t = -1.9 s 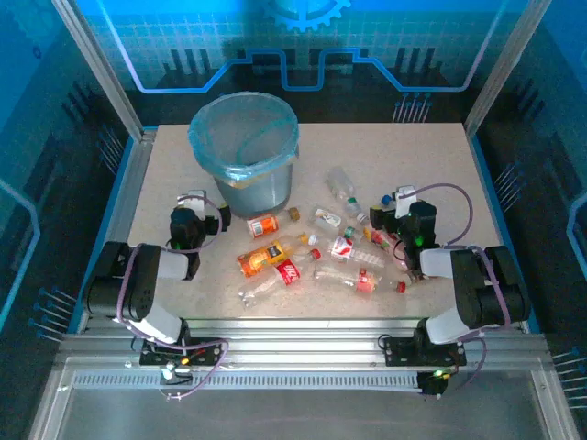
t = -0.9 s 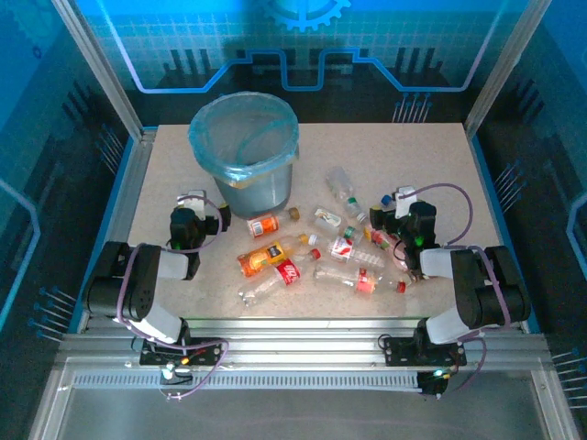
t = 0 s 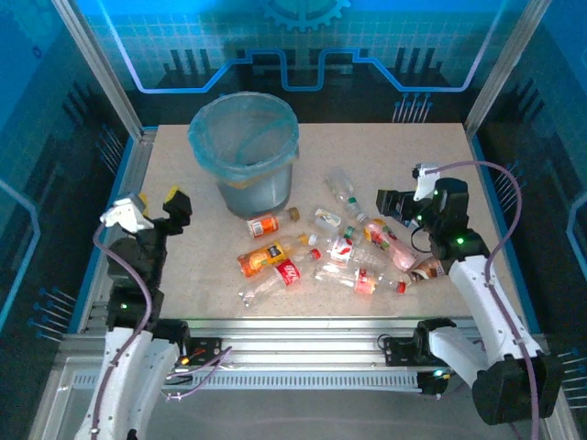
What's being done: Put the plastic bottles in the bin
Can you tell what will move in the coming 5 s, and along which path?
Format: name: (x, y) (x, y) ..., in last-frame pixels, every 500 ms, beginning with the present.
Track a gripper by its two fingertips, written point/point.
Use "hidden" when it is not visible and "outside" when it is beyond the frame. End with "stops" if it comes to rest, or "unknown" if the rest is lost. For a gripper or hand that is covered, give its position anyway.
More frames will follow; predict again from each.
clear bottle with red cap and pale red label: (358, 279) (358, 279) (358, 279) (358, 279) (358, 279) (358, 279) (358, 279) (359, 276) (355, 259) (313, 163) (265, 103)
robot's left gripper: (144, 194)/(175, 186) (233, 168)/(260, 182) (343, 237)/(355, 267) (372, 269)/(376, 297) (397, 273)/(399, 300) (401, 275)/(400, 299) (398, 278)/(397, 293) (396, 280)/(396, 290) (406, 249)/(408, 260) (348, 123)/(357, 132) (234, 25)/(247, 25)
robot's right gripper: (383, 191)/(415, 189) (389, 189)/(420, 189) (414, 213)/(449, 217) (428, 237)/(469, 244) (434, 227)/(475, 237) (450, 223)/(492, 238) (449, 222)/(489, 238) (450, 224)/(489, 240) (443, 204)/(477, 219) (412, 161)/(439, 171) (290, 173)/(320, 164)

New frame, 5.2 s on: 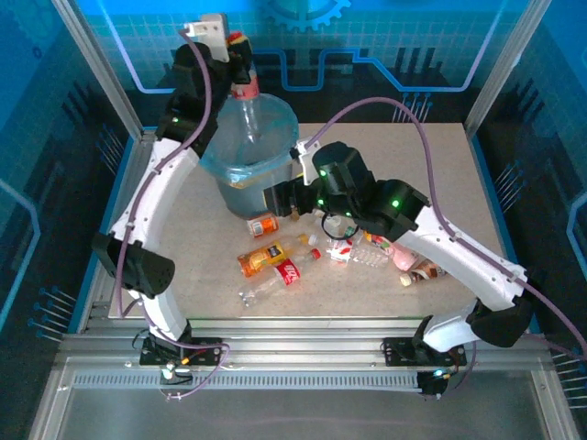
clear bottle with red cap and pale red label: (246, 93) (258, 127) (254, 142) (250, 157) (248, 164) stops
robot's left gripper: (231, 40)/(242, 40) (251, 91)/(260, 91) (254, 116)/(262, 115) (251, 113)/(268, 112) (239, 86)/(259, 86) (229, 145)/(250, 152) (293, 224)/(308, 241) (308, 243)/(321, 260) (312, 245)/(322, 260) (309, 252)/(316, 262) (309, 251)/(315, 259)
robot's right gripper: (269, 192)/(299, 179) (278, 212)/(308, 202) (281, 216)/(311, 206) (284, 217)/(315, 206) (290, 217)/(321, 207) (325, 227)/(349, 222) (353, 247)/(375, 246) (356, 266)/(378, 265) (358, 269)/(381, 269) stops

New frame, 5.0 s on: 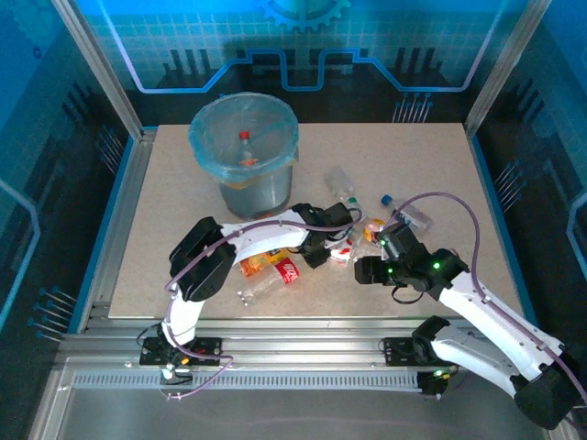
Coca-Cola bottle: (276, 277) (278, 265) (280, 237) (264, 156) (245, 109) (251, 117) (261, 141) (262, 159) stops
robot's left gripper: (309, 251)/(315, 259) (314, 231)/(320, 238) (307, 192)/(315, 200) (267, 98)/(279, 103) (226, 42)/(237, 43) (237, 77)/(246, 77) (251, 90)/(267, 90) (251, 90)/(269, 89) (243, 94)/(266, 101) (255, 206)/(273, 218) (255, 228)/(271, 238)
robot's right gripper: (360, 270)/(383, 270) (348, 257)/(371, 255) (326, 246)/(344, 234) (295, 197)/(315, 176) (252, 148)/(283, 129) (256, 172)/(285, 156) (276, 177)/(306, 163) (278, 180)/(307, 167) (304, 228)/(321, 206) (327, 259)/(337, 232) (346, 268)/(359, 242)

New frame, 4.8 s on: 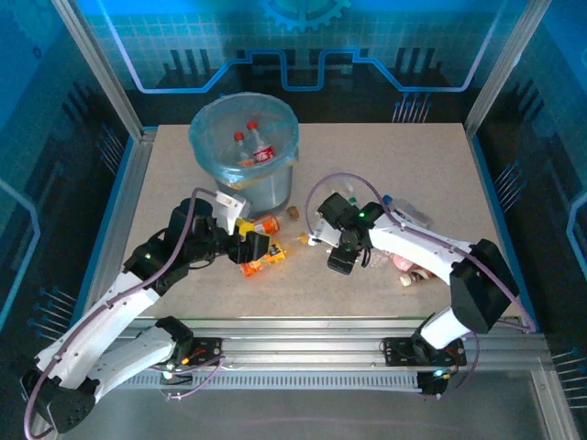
water bottle with white cap and red-white label: (349, 251) (348, 258) (345, 252) (341, 238) (330, 240) (318, 237) (312, 228) (285, 169) (259, 143) (246, 135) (253, 150)
robot's left gripper: (254, 227)/(271, 237) (255, 226)/(272, 236) (251, 220)/(269, 230) (267, 188)/(286, 197) (295, 197)/(306, 203) (299, 202)/(303, 205) (289, 194)/(294, 196) (254, 142)/(263, 146) (198, 69)/(210, 69) (235, 115)/(245, 116) (236, 123)/(257, 125)
robot's right gripper: (340, 263)/(351, 237) (346, 273)/(357, 253) (346, 269)/(354, 254) (340, 252)/(349, 237) (323, 253)/(331, 238) (313, 252)/(321, 235) (300, 254)/(315, 221) (299, 207)/(327, 173) (284, 177)/(318, 146) (275, 188)/(307, 156) (275, 192)/(306, 160)

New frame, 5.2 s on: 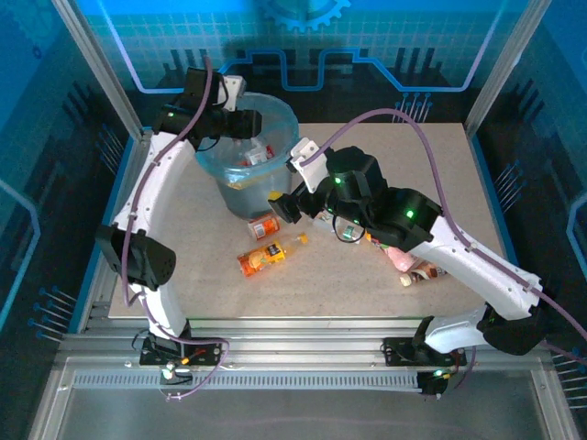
orange juice bottle with yellow cap: (271, 255) (271, 255) (271, 255) (271, 255) (271, 255) (271, 256) (271, 254) (276, 240) (291, 197) (256, 122) (230, 130)
robot's left gripper: (236, 121)/(257, 123) (226, 119)/(246, 121) (252, 150)/(273, 164) (306, 205)/(319, 222) (300, 227)/(310, 241) (301, 231)/(309, 241) (301, 234)/(306, 240) (308, 215)/(313, 221) (321, 157)/(328, 164) (258, 64)/(268, 67) (213, 78)/(222, 78)
robot's right gripper: (275, 193)/(306, 161) (280, 206)/(309, 175) (349, 213)/(378, 206) (367, 248)/(395, 247) (361, 259)/(387, 260) (361, 259)/(387, 259) (360, 258)/(386, 259) (361, 258)/(386, 258) (362, 229)/(387, 228) (340, 220)/(365, 215) (282, 209)/(307, 194)

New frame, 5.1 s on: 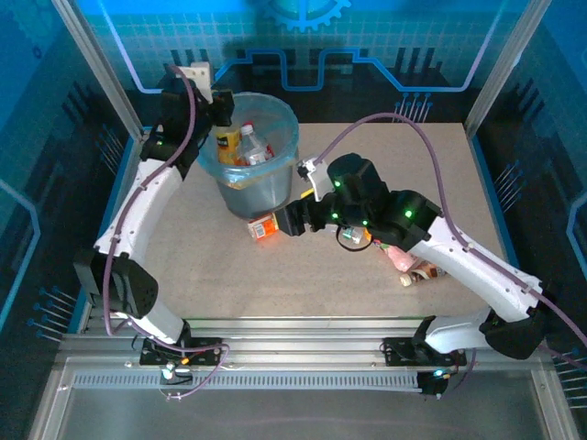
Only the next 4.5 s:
orange juice bottle with yellow cap: (227, 136) (236, 152) (232, 160) (230, 165) stops
robot's left gripper: (218, 93)/(226, 93) (218, 107)/(238, 107) (212, 98)/(233, 99) (230, 99)/(251, 101) (311, 150)/(330, 163) (332, 195)/(350, 206) (333, 196)/(350, 207) (333, 196)/(350, 207) (332, 187)/(350, 198) (330, 186)/(349, 197)
robot's right gripper: (278, 213)/(303, 198) (284, 222)/(310, 206) (285, 222)/(312, 206) (310, 214)/(340, 202) (374, 231)/(407, 224) (380, 254)/(408, 237) (379, 261)/(400, 248) (381, 257)/(397, 247) (381, 245)/(403, 233) (377, 258)/(395, 247)

